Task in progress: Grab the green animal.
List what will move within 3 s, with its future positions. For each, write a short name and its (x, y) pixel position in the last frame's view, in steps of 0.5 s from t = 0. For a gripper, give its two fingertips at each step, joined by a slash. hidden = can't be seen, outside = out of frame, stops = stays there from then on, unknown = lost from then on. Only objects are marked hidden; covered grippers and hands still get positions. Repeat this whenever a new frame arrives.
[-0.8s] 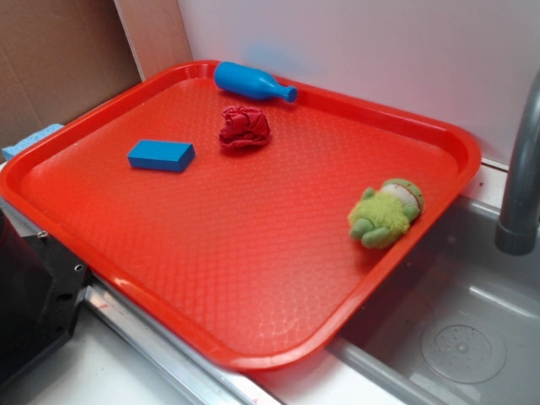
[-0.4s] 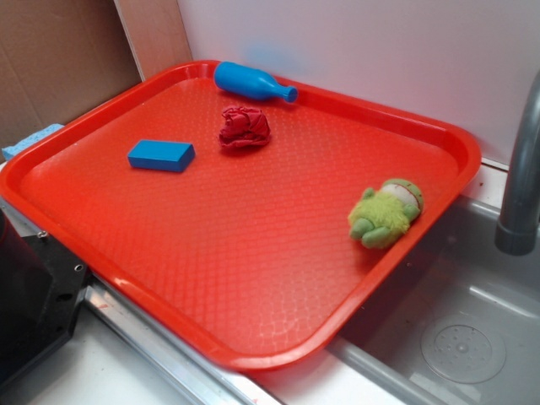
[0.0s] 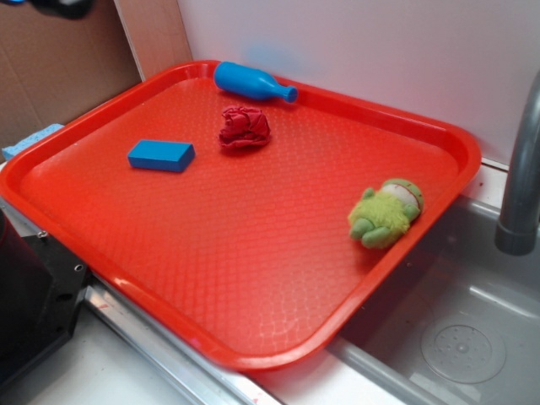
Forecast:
green plush animal: (386, 213) (386, 213) (386, 213) (388, 214) (393, 213) (351, 175) (263, 103)
robot's right gripper: (29, 7)/(78, 16) (154, 53)/(210, 56) (271, 118)/(334, 123) (371, 183)/(440, 199) (391, 216)/(453, 236) (383, 216)/(429, 231) (278, 104)/(318, 113)

